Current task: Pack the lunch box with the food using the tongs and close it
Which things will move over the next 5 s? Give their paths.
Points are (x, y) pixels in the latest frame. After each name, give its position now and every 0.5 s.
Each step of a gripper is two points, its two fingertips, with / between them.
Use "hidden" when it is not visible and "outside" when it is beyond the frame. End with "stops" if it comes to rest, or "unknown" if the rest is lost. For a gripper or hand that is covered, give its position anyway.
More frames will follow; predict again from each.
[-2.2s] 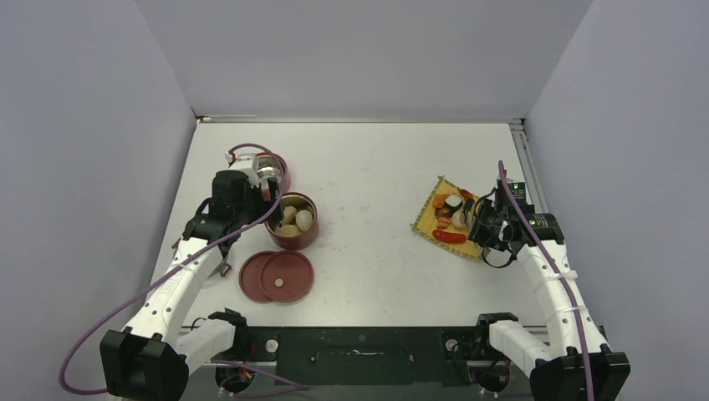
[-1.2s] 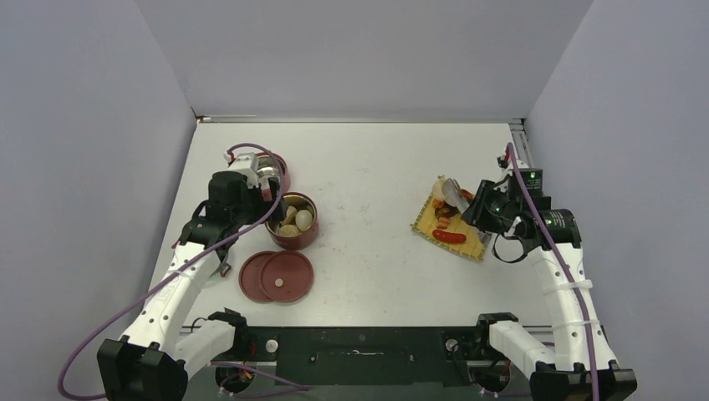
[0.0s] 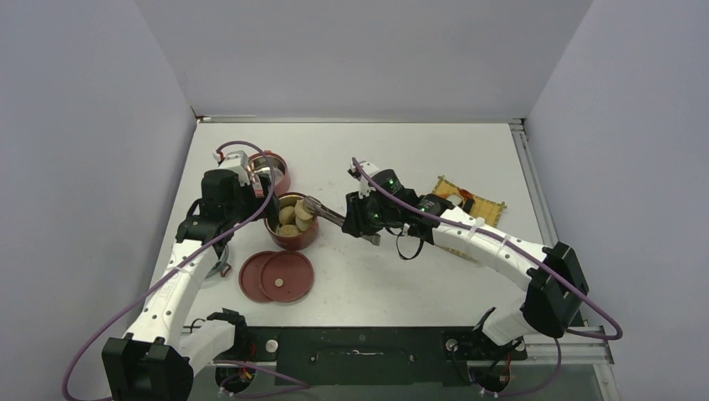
metal tongs: (341, 220) (338, 220) (337, 219) (350, 206) (409, 216) (453, 237) (455, 249) (451, 249) (452, 246) (456, 250) (455, 255)
beige dumpling: (302, 209) (299, 213) (301, 218) (303, 224) stops
robot's right gripper: (343, 229)/(347, 227) (339, 230)/(347, 226) (336, 228)/(346, 223) (345, 217)/(355, 212) (420, 217)/(434, 218) (448, 245)/(462, 250) (449, 255)/(464, 263) (442, 256)/(456, 264) (438, 251)/(450, 257) (445, 255)/(454, 260) (444, 259)/(454, 263)

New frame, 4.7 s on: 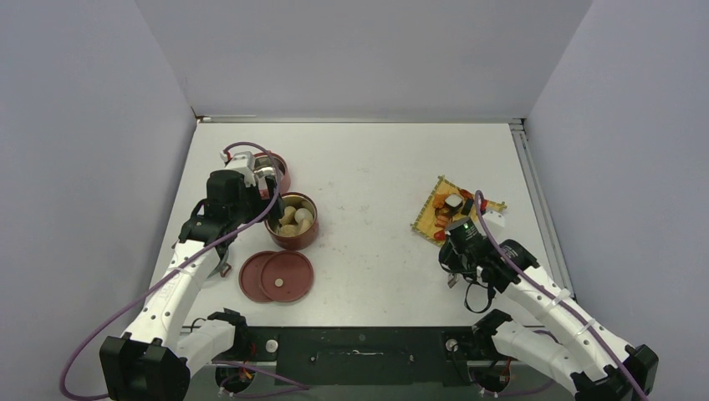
metal tongs: (456, 254) (454, 257) (451, 260) (449, 261) (452, 253) (457, 252) (463, 240) (465, 233) (423, 215) (366, 219) (337, 218)
red sausage: (449, 236) (449, 237) (449, 237) (449, 237) (450, 235) (452, 233) (456, 225) (454, 212) (398, 192) (333, 201) (303, 205)
robot's left gripper: (254, 206)/(284, 203) (255, 206)/(285, 203) (255, 206)/(285, 203) (255, 206)/(285, 203) (256, 206)/(286, 204) (256, 206)/(286, 203) (256, 206)/(286, 203) (251, 207)/(281, 202) (251, 210)/(275, 205) (256, 217)/(272, 213) (261, 219)/(271, 217)
robot's right gripper: (445, 257)/(454, 262) (446, 260)/(456, 265) (443, 260)/(452, 263) (440, 261)/(449, 265) (442, 257)/(452, 261) (449, 258)/(457, 261) (456, 248)/(464, 250) (460, 241)/(468, 243) (427, 218)/(433, 219) (362, 231)/(368, 229) (335, 223)/(340, 220)

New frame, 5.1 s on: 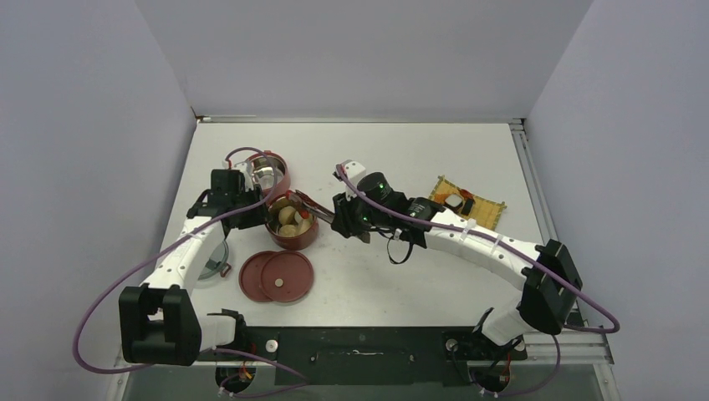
metal tongs: (332, 217) (325, 221) (324, 224) (326, 225) (326, 224) (331, 217) (358, 203) (424, 197) (456, 201) (460, 209) (447, 209)
robot's left gripper: (262, 220)/(270, 218) (266, 221)/(271, 220) (270, 220)/(270, 220) (270, 220)/(270, 220) (270, 220)/(271, 220) (270, 220)/(271, 220) (262, 218)/(278, 215) (248, 208)/(274, 203) stops
robot's right gripper: (332, 226)/(337, 222) (328, 231)/(333, 227) (328, 232)/(333, 227) (331, 232)/(336, 228) (330, 232)/(337, 227) (327, 229)/(335, 223) (346, 208)/(356, 203) (412, 199)/(423, 198) (450, 210)/(462, 211) (451, 215)/(462, 217) (432, 221)/(442, 220)

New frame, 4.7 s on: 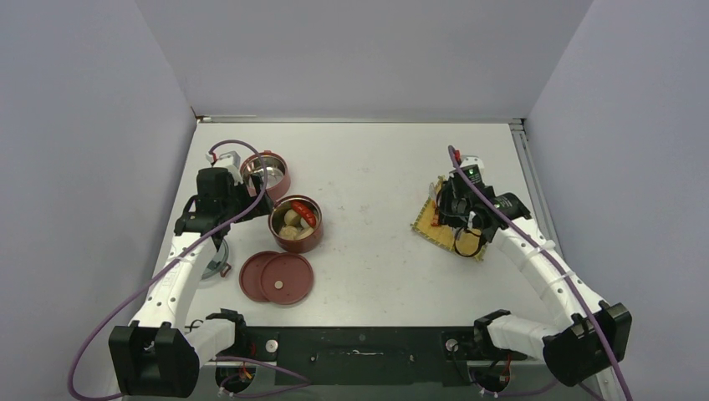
metal tongs: (451, 210) (443, 207) (442, 209) (440, 209) (439, 209) stops
orange fried food piece: (441, 200) hidden hidden hidden hidden hidden hidden hidden (427, 191) stops
robot's left gripper: (245, 208)/(272, 202) (247, 208)/(273, 202) (247, 209)/(273, 202) (248, 209)/(274, 202) (248, 209)/(274, 202) (248, 209)/(274, 202) (248, 209)/(274, 202) (248, 208)/(274, 202) (238, 201)/(258, 190) (233, 188)/(246, 181) (238, 185)/(244, 182)

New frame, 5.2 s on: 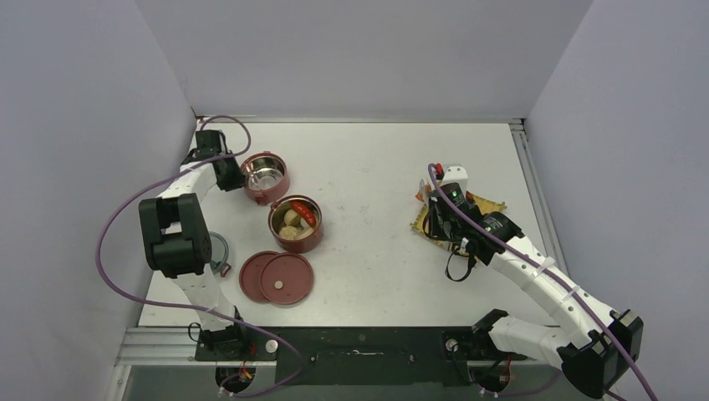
metal tongs: (436, 215) (439, 215) (439, 215) (422, 212) (405, 208) (381, 215) (376, 217) (375, 217) (377, 212) (407, 200) (447, 198)
orange fried food piece: (423, 195) (424, 195) (424, 195) (400, 193) (376, 191) (357, 198) (362, 202) stops
pink steel-lined bowl with side clips: (265, 178) (293, 185) (313, 187) (334, 195) (354, 204) stops
robot's left gripper: (243, 184)/(245, 183) (269, 183)/(269, 183) (290, 183)/(291, 183) (322, 190)/(322, 190) (326, 187)/(337, 187) (284, 159)/(315, 160) (281, 176)/(312, 177) (282, 176)/(313, 178) (282, 175)/(312, 177) (277, 172)/(308, 174) (276, 171)/(308, 173)
robot's right gripper: (432, 221)/(439, 220) (433, 222)/(440, 221) (434, 222)/(440, 222) (434, 222)/(441, 221) (405, 219)/(411, 218) (381, 223)/(387, 221) (377, 223)/(383, 221) (379, 224)/(385, 222) (376, 221)/(385, 218) (384, 210)/(393, 208) (447, 204)/(456, 205)

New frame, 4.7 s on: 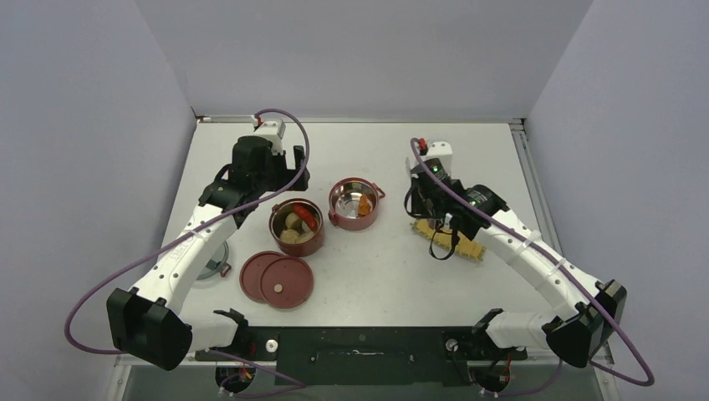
metal tongs: (425, 193) (466, 203) (464, 205) (463, 206) (462, 207) (458, 210) (454, 211) (450, 212) (446, 213) (445, 213) (440, 210)
robot's right gripper: (415, 200)/(425, 200) (461, 211)/(470, 212) (455, 216)/(466, 217) (456, 218)/(468, 219) (454, 218)/(467, 220) (448, 220)/(462, 220) (448, 222)/(463, 222) (444, 224)/(459, 223) (443, 225)/(457, 224) (446, 225)/(457, 224) (444, 219)/(454, 218)

